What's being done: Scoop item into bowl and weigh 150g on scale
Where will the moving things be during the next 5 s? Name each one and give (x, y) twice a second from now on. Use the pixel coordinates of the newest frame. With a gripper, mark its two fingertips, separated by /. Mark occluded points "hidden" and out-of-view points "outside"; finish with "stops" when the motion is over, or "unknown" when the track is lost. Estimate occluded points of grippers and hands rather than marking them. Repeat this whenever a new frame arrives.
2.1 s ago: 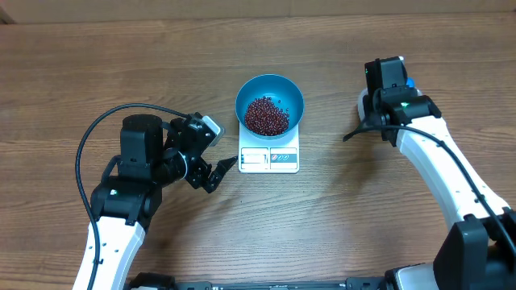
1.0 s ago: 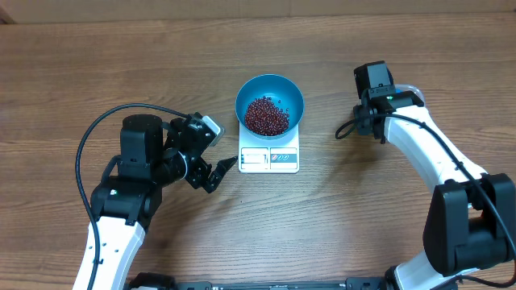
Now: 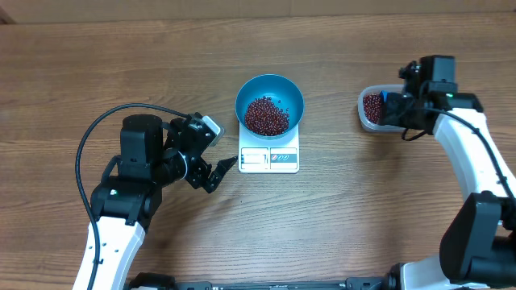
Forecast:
blue plastic scoop: (390, 106) (395, 109) (393, 109) (395, 109) (401, 108) (406, 105) (402, 95) (375, 86) (333, 79) (305, 81) (289, 89)
robot's right gripper: (389, 113)/(389, 113) (391, 122)/(391, 122) (387, 120)/(387, 120) (392, 120)/(392, 120) (403, 118)/(403, 118) (412, 115)/(412, 115) (406, 105)/(406, 105) (384, 99)/(384, 99) (340, 84)/(340, 84) (310, 90)/(310, 90) (294, 99)/(294, 99)

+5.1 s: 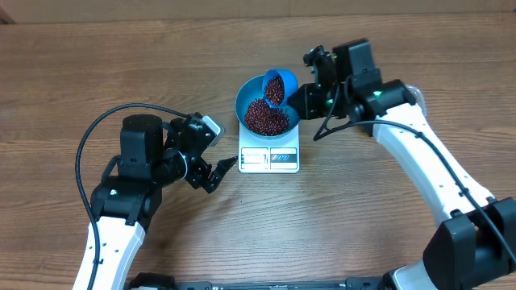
blue plastic scoop: (285, 90) (282, 93) (281, 92) (281, 92) (281, 92) (281, 91) (281, 90) (297, 79) (353, 40) hidden hidden
robot's right gripper: (291, 101)/(291, 101) (285, 105)/(285, 105) (287, 104)/(287, 104) (288, 103)/(288, 103) (289, 103)/(289, 103) (287, 102)/(287, 102) (288, 101)/(288, 101) (295, 88)/(295, 88) (357, 70)/(357, 70) (403, 82)/(403, 82) (391, 104)/(391, 104)

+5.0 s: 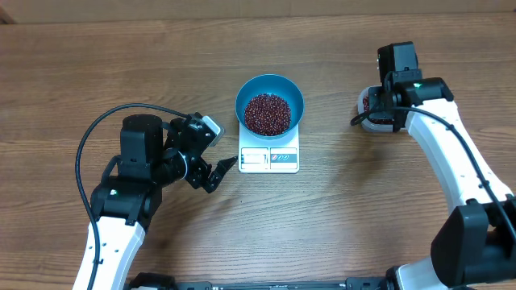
blue plastic scoop: hidden hidden (379, 103) (386, 105) (397, 108) (399, 101) (384, 90) (327, 88) (304, 83) (289, 89) (279, 89)
robot's right gripper: (391, 104)/(391, 104) (389, 115)/(389, 115) (376, 119)/(376, 119) (389, 118)/(389, 118) (401, 118)/(401, 118) (406, 111)/(406, 111) (382, 100)/(382, 100) (327, 105)/(327, 105) (311, 99)/(311, 99) (295, 105)/(295, 105) (289, 103)/(289, 103)

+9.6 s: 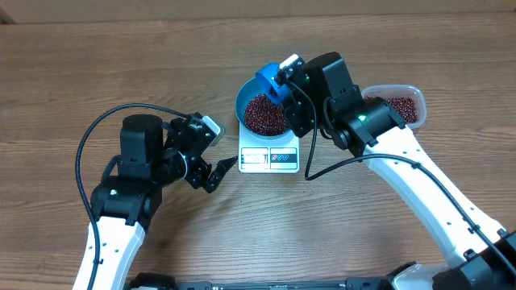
blue plastic scoop: (277, 87) (277, 87) (279, 89) (279, 89) (278, 88) (279, 88) (281, 77) (324, 70) (371, 67) (391, 75) (410, 82)
robot's right gripper: (288, 102)/(288, 102) (288, 102)/(288, 102) (289, 104)/(289, 104) (289, 103)/(289, 103) (289, 103)/(289, 103) (289, 103)/(289, 103) (282, 93)/(282, 93) (324, 74)/(324, 74) (373, 79)/(373, 79) (389, 92)/(389, 92) (414, 97)/(414, 97)

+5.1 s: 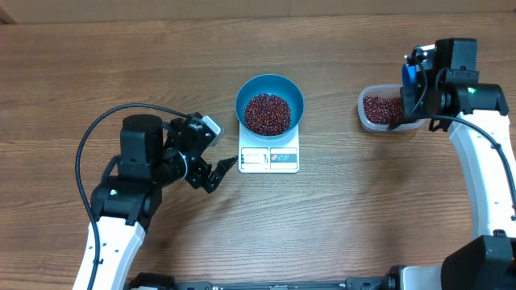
blue plastic scoop: (412, 82) hidden (421, 79) (411, 96) (393, 105) (390, 108) (387, 111) (385, 114) stops
robot's right gripper: (417, 98)/(417, 98) (427, 98)/(427, 98) (418, 98)/(418, 98) (409, 102)/(409, 102) (392, 102)/(392, 102) (381, 110)/(381, 110) (375, 101)/(381, 125) (371, 96)/(385, 130) (388, 102)/(414, 134) (400, 96)/(440, 119) (408, 109)/(458, 118)

